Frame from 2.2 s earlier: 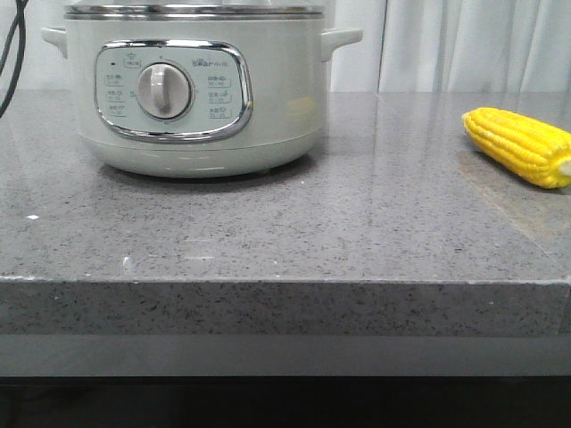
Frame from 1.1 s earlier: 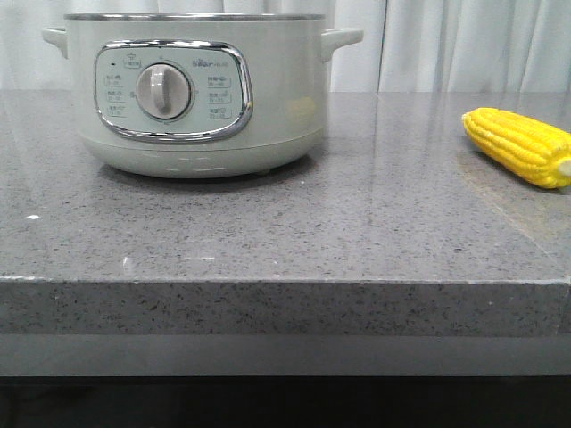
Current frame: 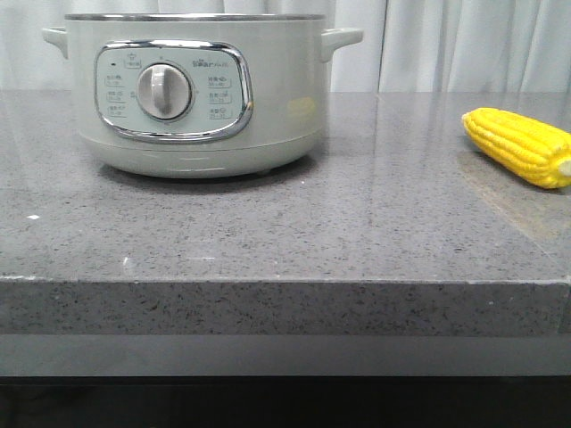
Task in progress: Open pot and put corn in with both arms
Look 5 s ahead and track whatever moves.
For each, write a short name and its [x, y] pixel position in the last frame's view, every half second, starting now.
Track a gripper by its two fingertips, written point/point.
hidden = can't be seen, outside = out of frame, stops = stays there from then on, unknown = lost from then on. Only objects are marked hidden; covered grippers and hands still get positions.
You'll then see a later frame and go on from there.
yellow corn cob: [523, 147] [523, 147] [523, 147] [523, 147] [531, 114] [544, 59] hidden hidden hidden [232, 2] hidden
robot's right gripper: outside outside [509, 87]/[569, 88] [507, 130]/[548, 131] [513, 124]/[550, 124] outside outside outside outside outside [223, 26]/[253, 29]

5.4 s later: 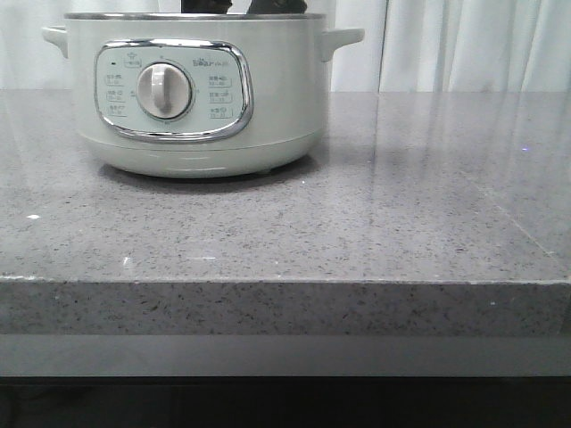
robot's right gripper: [217, 34]/[260, 37] outside/[265, 2] outside outside stops

